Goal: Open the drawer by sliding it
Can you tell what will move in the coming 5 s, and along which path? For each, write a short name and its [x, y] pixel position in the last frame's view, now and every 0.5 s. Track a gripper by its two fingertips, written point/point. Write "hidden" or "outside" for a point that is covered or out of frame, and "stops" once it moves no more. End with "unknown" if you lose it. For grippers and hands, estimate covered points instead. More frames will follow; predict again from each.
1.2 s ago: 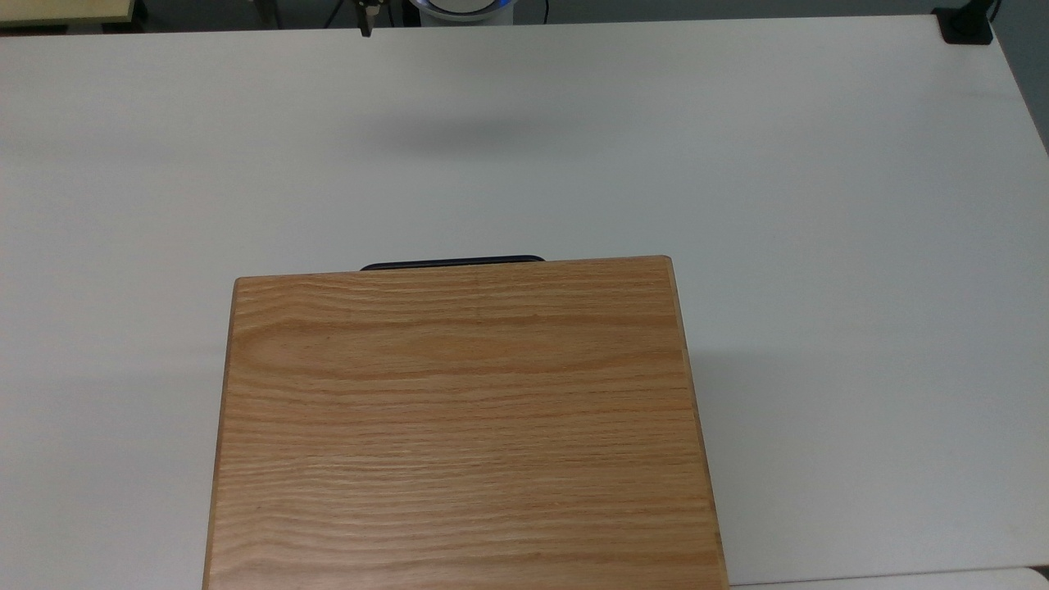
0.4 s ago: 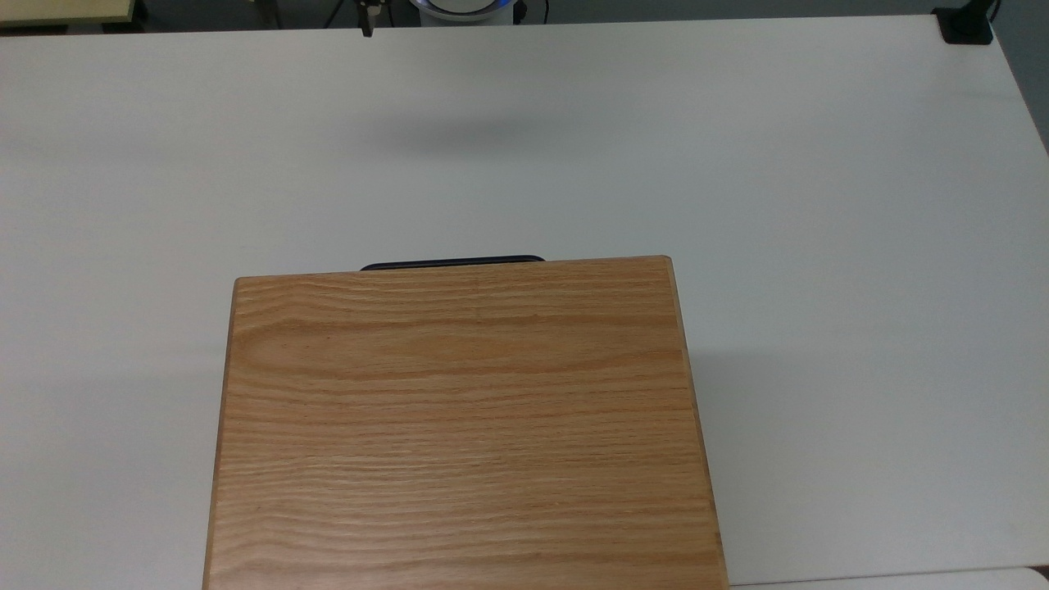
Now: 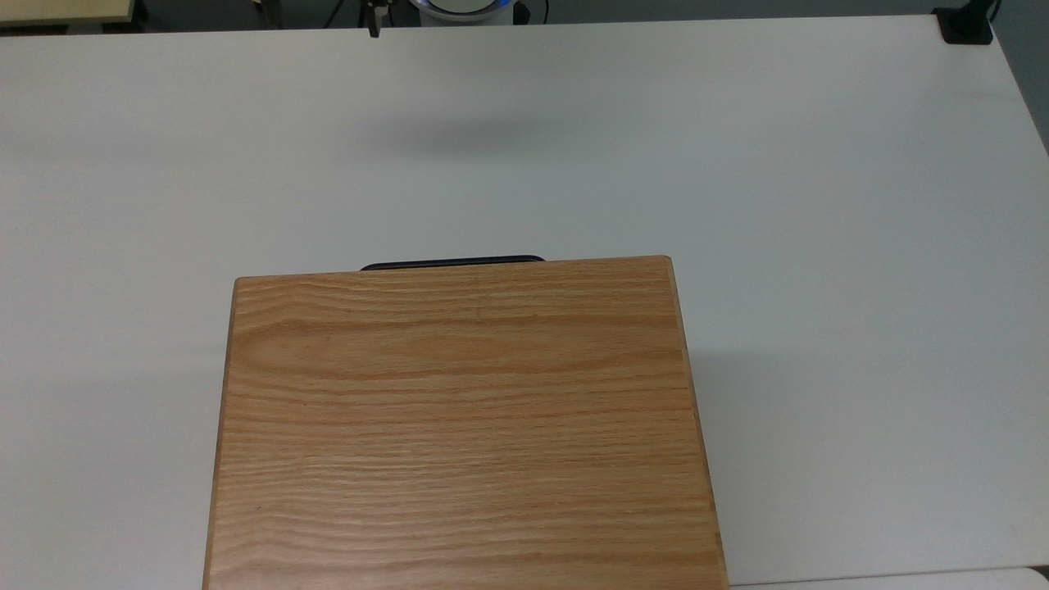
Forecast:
wooden drawer with black handle: [464, 426] [464, 426] [464, 426] [464, 426] [464, 426] [464, 426] [464, 426] [463, 415] [460, 353] [457, 277] [455, 222]
gripper: [287, 20]/[376, 31] [309, 29]/[398, 38] [356, 62]/[430, 89] [393, 145]/[416, 191] [448, 198]/[453, 237] [450, 233]/[454, 259] [453, 259]/[455, 277] [452, 257]/[453, 265] [448, 194]/[449, 201] [450, 123]/[451, 129] [451, 80]/[453, 86]

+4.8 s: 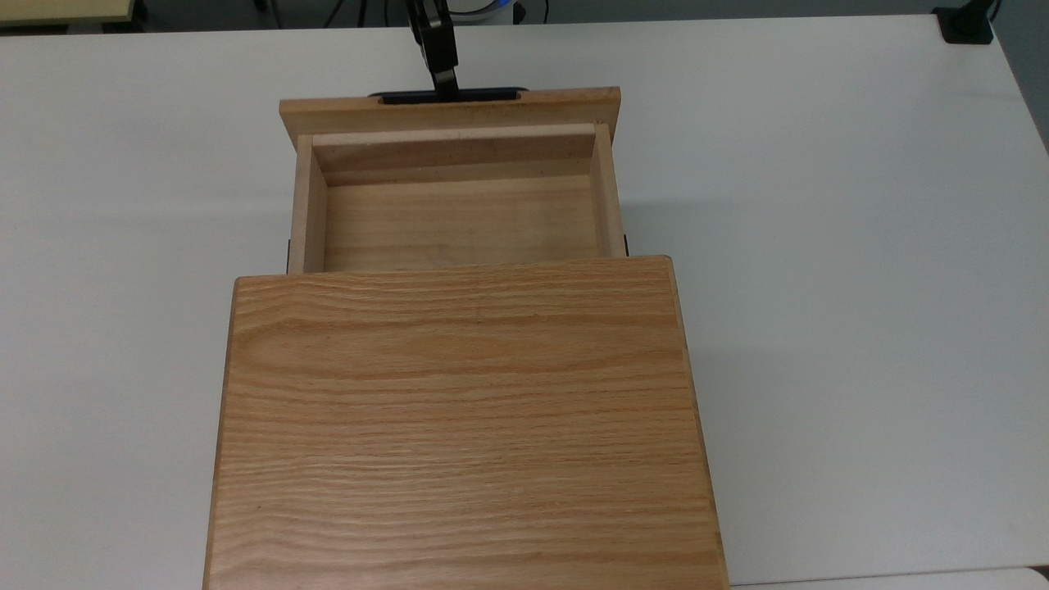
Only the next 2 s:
wooden drawer with black handle: [456, 234] [454, 199] [454, 188] stops
gripper: [451, 93]/[453, 99] [449, 64]/[453, 72] outside/[490, 13] outside [369, 52]/[454, 52]

